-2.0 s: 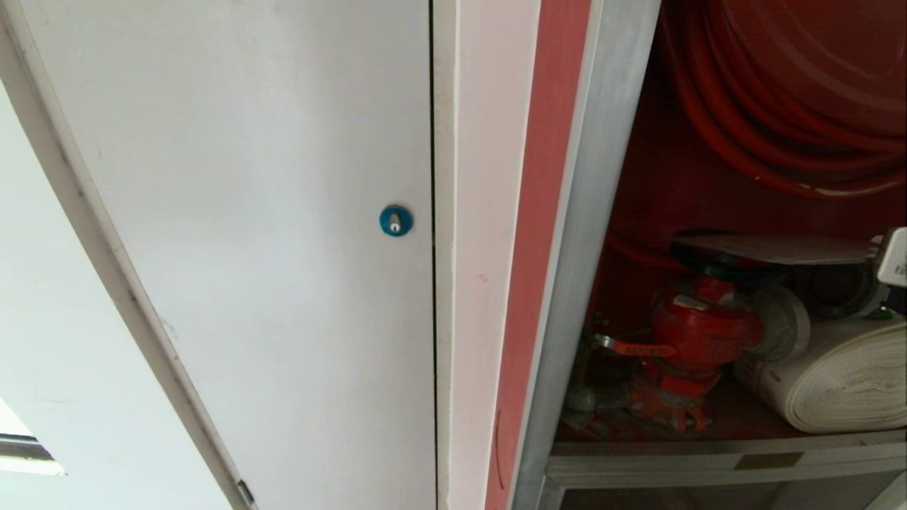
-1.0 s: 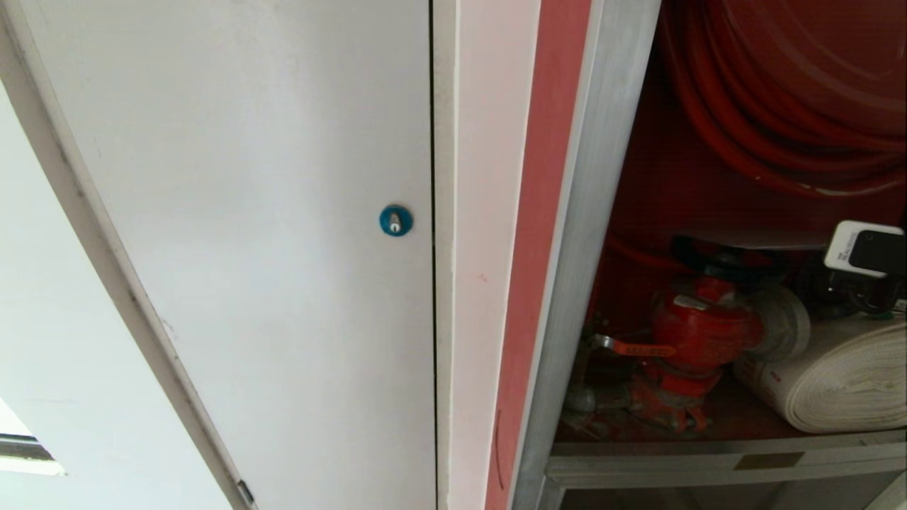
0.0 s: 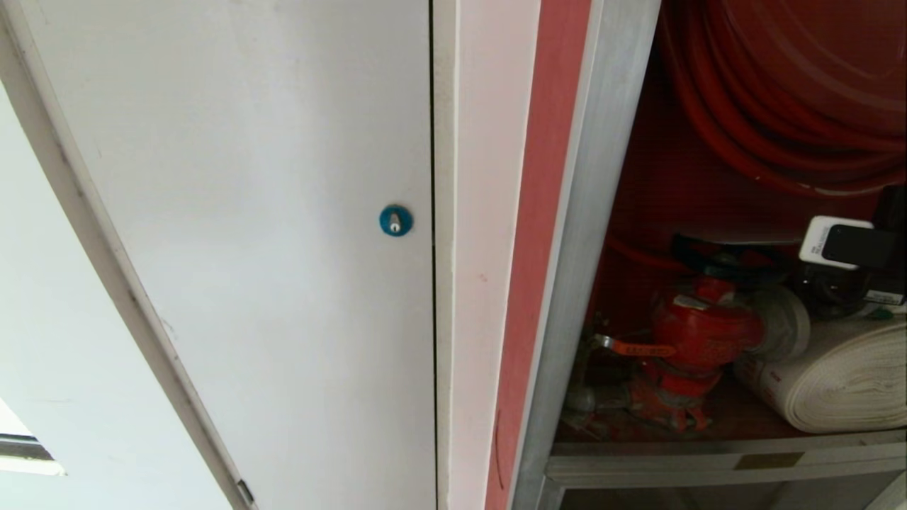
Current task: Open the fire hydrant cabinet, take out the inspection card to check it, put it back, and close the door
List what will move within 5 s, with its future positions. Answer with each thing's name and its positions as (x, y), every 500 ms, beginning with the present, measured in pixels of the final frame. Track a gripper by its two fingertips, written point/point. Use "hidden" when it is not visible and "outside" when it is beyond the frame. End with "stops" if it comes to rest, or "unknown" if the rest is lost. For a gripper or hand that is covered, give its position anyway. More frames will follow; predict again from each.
robot's right gripper: (812, 233)/(813, 230) (805, 255)/(823, 209) (806, 282)/(834, 210) (836, 286)/(873, 200) (874, 311)/outside outside outside outside outside stops

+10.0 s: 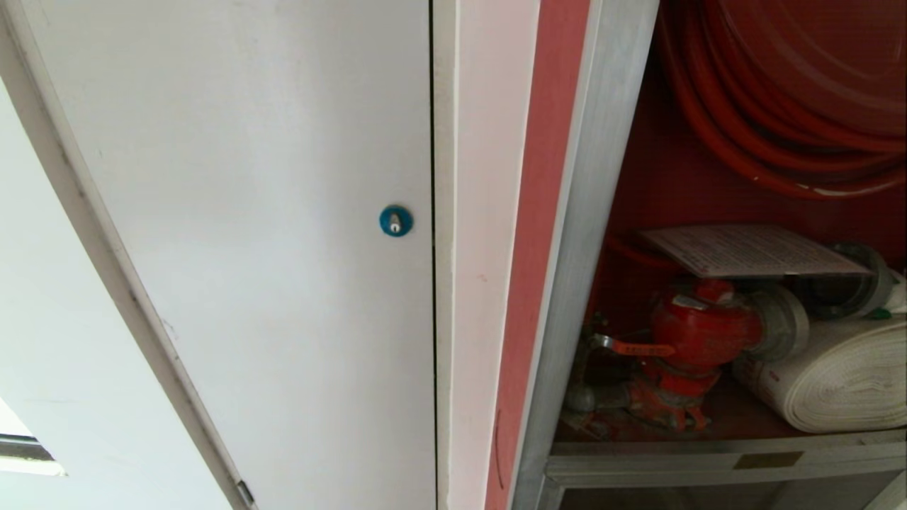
white inspection card: (751, 251) (746, 244) (692, 215) (654, 194) (629, 180) (609, 169) (603, 165) stops
frosted glass cabinet door: hidden hidden (898, 372) (880, 317) (865, 271) (853, 235) (848, 222) stops

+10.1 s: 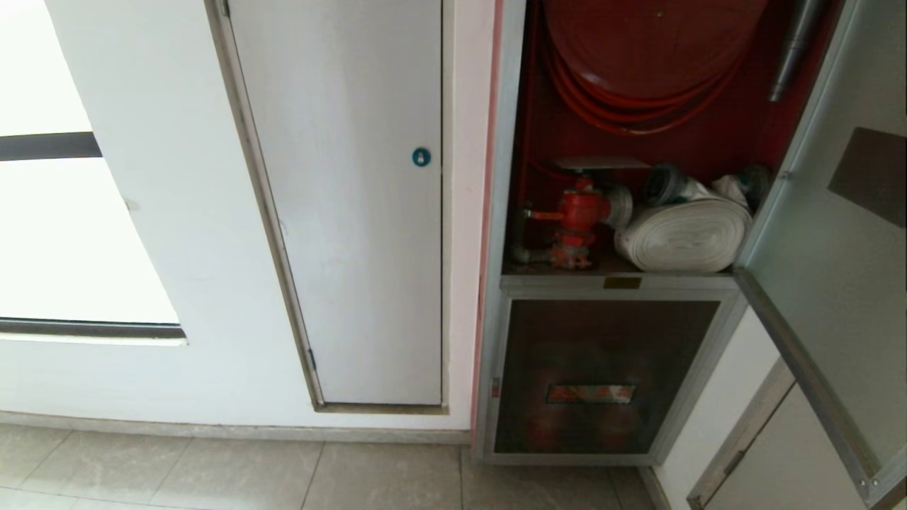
frosted glass cabinet door: (842, 224) (832, 208) (823, 189) (783, 176) (738, 164) (693, 151) (680, 146) stops
robot's right gripper: outside outside outside (814, 171)/(816, 172) (721, 158)/(722, 158) (657, 148)/(658, 148) (614, 167)/(615, 167) (606, 175)/(607, 175) (638, 164)/(639, 164) (726, 150)/(727, 150) (841, 207)/(842, 208)

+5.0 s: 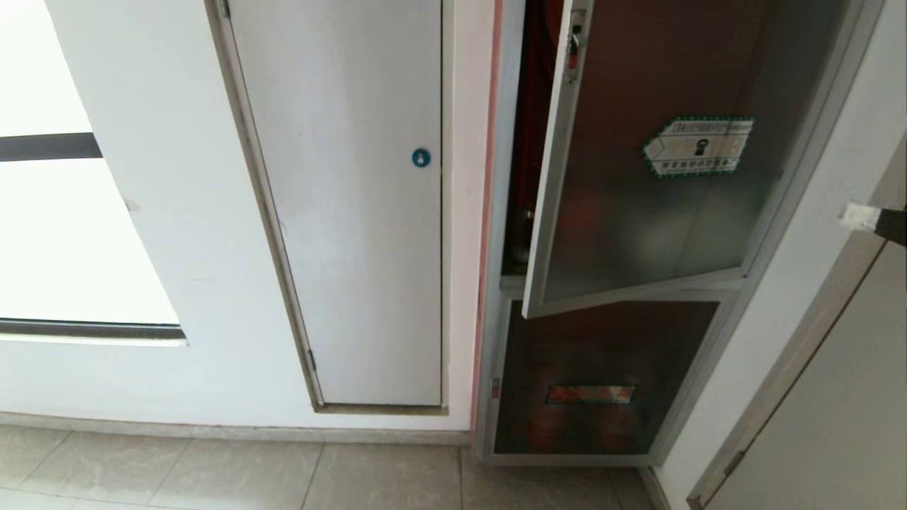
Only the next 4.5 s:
frosted glass cabinet door: (677, 144) (677, 144) (677, 144) (677, 144) (677, 144) (677, 144) (677, 144) (677, 146) (696, 154) (714, 160)
robot's right gripper: (841, 207)/(842, 208) (791, 238)/(791, 238) outside outside outside outside stops

